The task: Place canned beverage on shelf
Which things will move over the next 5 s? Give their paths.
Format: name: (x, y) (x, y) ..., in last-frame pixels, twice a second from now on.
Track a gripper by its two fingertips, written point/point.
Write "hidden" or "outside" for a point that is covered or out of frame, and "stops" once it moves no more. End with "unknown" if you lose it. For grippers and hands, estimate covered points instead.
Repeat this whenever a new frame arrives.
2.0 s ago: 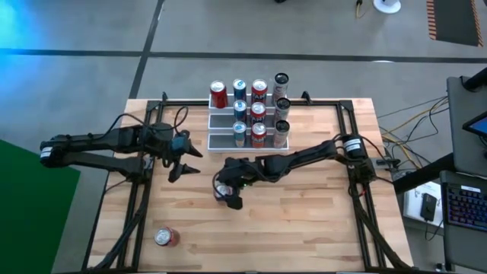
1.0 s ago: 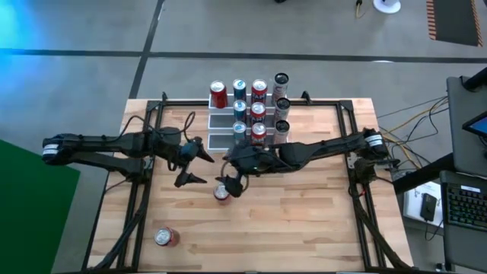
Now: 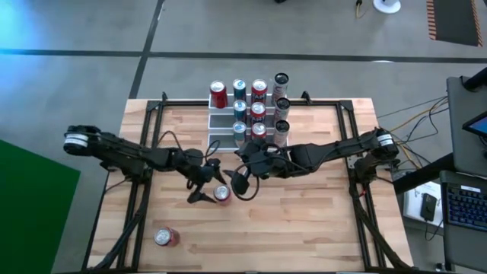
red soda can: (222, 194) (224, 195) (225, 166) (216, 126) (219, 118) stops
robot's left gripper: (226, 185)/(217, 203) (230, 189)/(223, 202) (230, 160)/(228, 175) (218, 118)/(221, 131) (221, 110)/(224, 122) (220, 107)/(224, 119) (219, 104)/(224, 118) (211, 100)/(217, 115) (202, 120)/(206, 135) (193, 177)/(184, 195) (180, 190)/(172, 210)
robot's right gripper: (224, 171)/(234, 153) (230, 176)/(241, 159) (251, 163)/(265, 148) (257, 160)/(272, 144) (268, 154)/(283, 140) (275, 148)/(290, 136) (275, 146)/(291, 134) (275, 145)/(291, 133) (267, 160)/(279, 144) (241, 182)/(246, 162) (214, 196)/(222, 179)

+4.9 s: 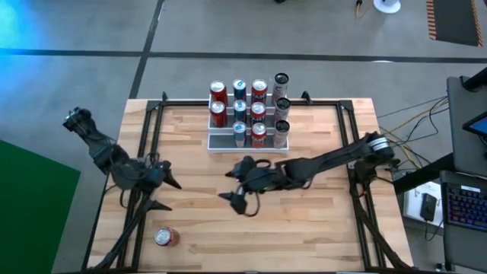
red soda can: (167, 237) (167, 237) (167, 237) (167, 237) (170, 235) (176, 231) (182, 227) (179, 226) (179, 226) (179, 226) (182, 221)
robot's left gripper: (181, 189)/(173, 209) (173, 203)/(166, 221) (159, 195)/(158, 214) (152, 213)/(147, 234) (158, 223)/(152, 246) (168, 219)/(169, 241) (191, 207)/(194, 228) (178, 216)/(173, 236) (173, 220)/(162, 240) (178, 220)/(165, 238) (181, 217)/(167, 233)
robot's right gripper: (219, 194)/(226, 175) (209, 208)/(219, 192) (178, 226)/(186, 205) (175, 230)/(181, 208) (177, 232)/(183, 210) (185, 233)/(190, 212) (198, 221)/(205, 199) (201, 220)/(209, 198) (204, 226)/(211, 203) stops

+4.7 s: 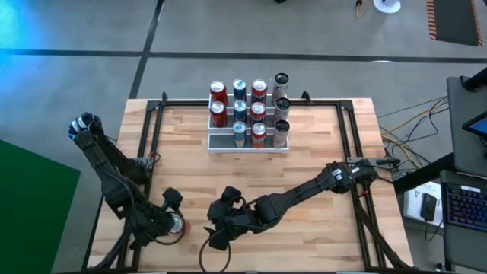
red soda can: (179, 225) (184, 219) (189, 213) (201, 175) (213, 141) (217, 134) stops
robot's left gripper: (181, 216)/(168, 233) (183, 217)/(169, 232) (187, 218)/(176, 232) (205, 168)/(205, 183) (210, 129)/(215, 142) (216, 123)/(224, 135) (213, 123)/(222, 134) (212, 125)/(222, 136) (209, 118)/(221, 132) (197, 111)/(208, 127) (201, 126)/(205, 136)
robot's right gripper: (205, 227)/(213, 204) (206, 228)/(213, 206) (208, 226)/(216, 204) (229, 197)/(242, 177) (253, 178)/(270, 162) (261, 170)/(277, 152) (280, 161)/(296, 144) (285, 159)/(301, 144) (274, 162)/(289, 145) (252, 173)/(260, 152) (252, 155)/(253, 149)

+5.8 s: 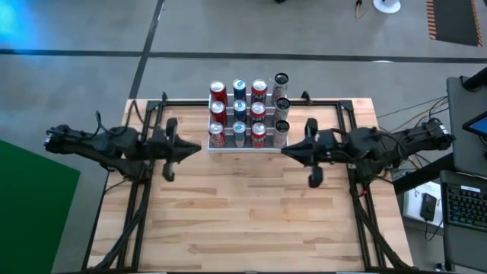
robot's left gripper: (202, 147)/(202, 147) (192, 160)/(192, 160) (188, 161)/(188, 161) (188, 164)/(188, 164) (188, 173)/(188, 173) (191, 171)/(191, 171) (193, 172)/(193, 172) (195, 174)/(195, 174) stops
robot's right gripper: (278, 151)/(278, 151) (297, 157)/(297, 157) (300, 166)/(300, 166) (311, 159)/(311, 159) (310, 165)/(310, 165) (309, 164)/(309, 164) (307, 166)/(307, 166) (305, 167)/(305, 167) (306, 168)/(306, 168) (321, 198)/(321, 198) (333, 208)/(333, 208)

